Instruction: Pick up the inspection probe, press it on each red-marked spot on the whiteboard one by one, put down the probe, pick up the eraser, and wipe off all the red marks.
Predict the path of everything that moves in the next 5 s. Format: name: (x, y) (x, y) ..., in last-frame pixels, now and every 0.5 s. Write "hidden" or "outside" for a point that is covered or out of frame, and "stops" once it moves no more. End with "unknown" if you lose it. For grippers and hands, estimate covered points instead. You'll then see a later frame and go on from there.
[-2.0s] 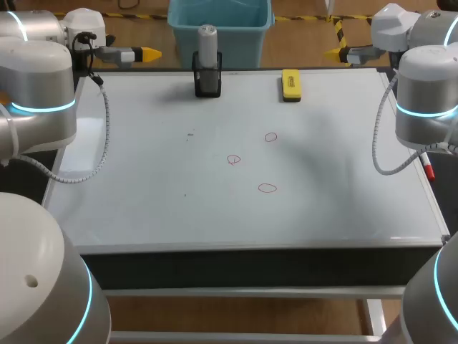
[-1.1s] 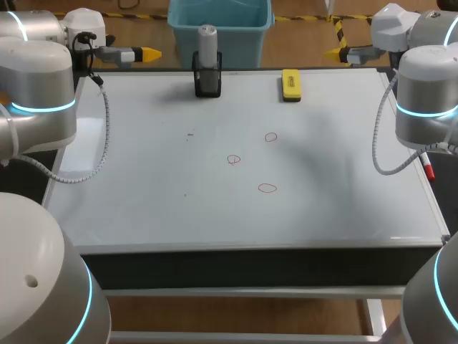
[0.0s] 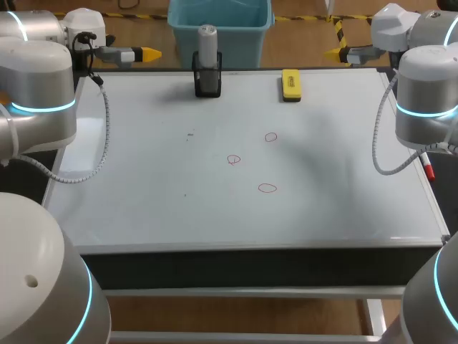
robot's left gripper: (135, 45) (135, 45) (135, 45) (136, 45) (156, 47) (172, 45) (191, 43) (204, 43) (214, 42) (219, 42) (219, 42)

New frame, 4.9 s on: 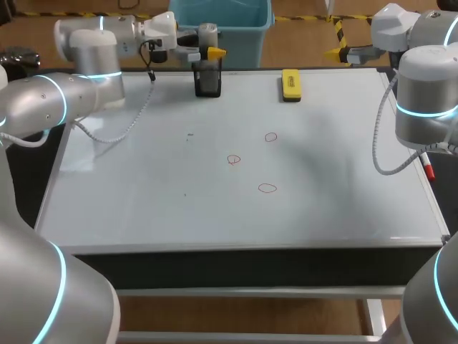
grey cylindrical probe: (208, 57) (210, 56) (207, 41) (200, 29) (181, 30) (152, 46) (133, 61) (130, 66) (126, 71) stops
robot's left gripper: (219, 42) (221, 41) (218, 25) (210, 10) (190, 10) (160, 26) (139, 46) (133, 55) stops
robot's right gripper: (347, 38) (347, 38) (347, 38) (347, 38) (347, 38) (347, 38) (347, 38) (347, 38) (346, 39) (332, 43) (335, 48)

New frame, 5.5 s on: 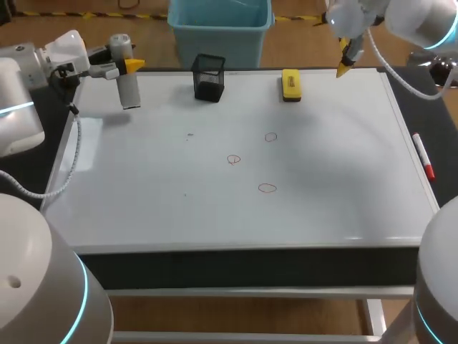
yellow whiteboard eraser: (291, 85) (291, 85) (291, 85) (291, 85) (291, 85) (291, 85) (291, 85) (291, 85) (290, 85) (293, 80) (323, 80)
robot's right gripper: (326, 51) (308, 59) (299, 72) (296, 63) (296, 64) (288, 76) (287, 82) (289, 86) (290, 86) (293, 81) (322, 81)

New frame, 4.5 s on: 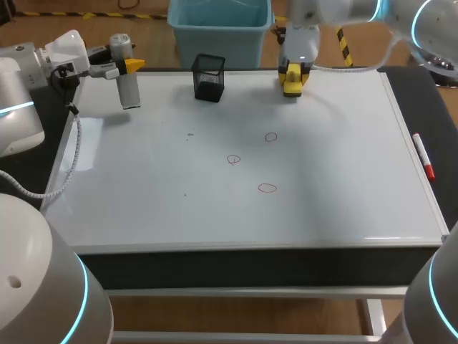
grey cylindrical probe: (125, 72) (125, 72) (125, 72) (125, 72) (127, 70) (151, 75) (184, 86) (213, 100) (224, 114) (229, 124) (231, 128)
yellow whiteboard eraser: (293, 80) (323, 80) (352, 91) (362, 98) (366, 100) stops
robot's left gripper: (133, 53) (133, 53) (133, 53) (133, 53) (133, 53) (159, 53) (197, 68) (225, 84) (240, 98) (241, 108) (244, 112)
robot's right gripper: (293, 81) (322, 81) (352, 93) (365, 101) stops

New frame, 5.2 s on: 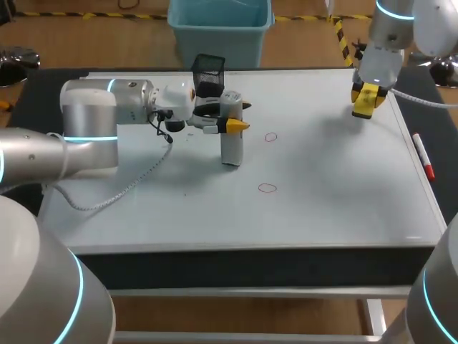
grey cylindrical probe: (231, 128) (231, 128) (228, 124) (185, 96) (151, 81) (142, 84) (140, 84) stops
yellow whiteboard eraser: (366, 100) (366, 100) (366, 100) (366, 100) (366, 100) (366, 100) (353, 102) (340, 104) (315, 113) (274, 131) (238, 148)
robot's left gripper: (244, 113) (244, 113) (239, 108) (195, 80) (161, 64) (151, 67) (145, 66) stops
robot's right gripper: (367, 102) (367, 102) (367, 102) (367, 102) (367, 102) (367, 102) (367, 102) (356, 101) (318, 115) (272, 139) (234, 147)

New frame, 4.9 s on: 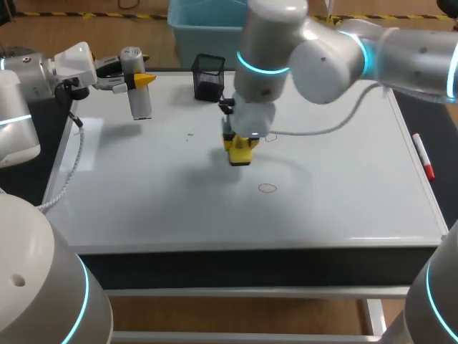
yellow whiteboard eraser: (240, 146) (227, 153) (225, 158) (234, 158) (242, 157) (250, 149) (240, 150) (228, 155) (232, 154) (243, 149) (251, 145)
robot's right gripper: (239, 147) (227, 154) (226, 159) (231, 160) (244, 159) (252, 149) (242, 148) (225, 156) (231, 157) (245, 155) (254, 143)

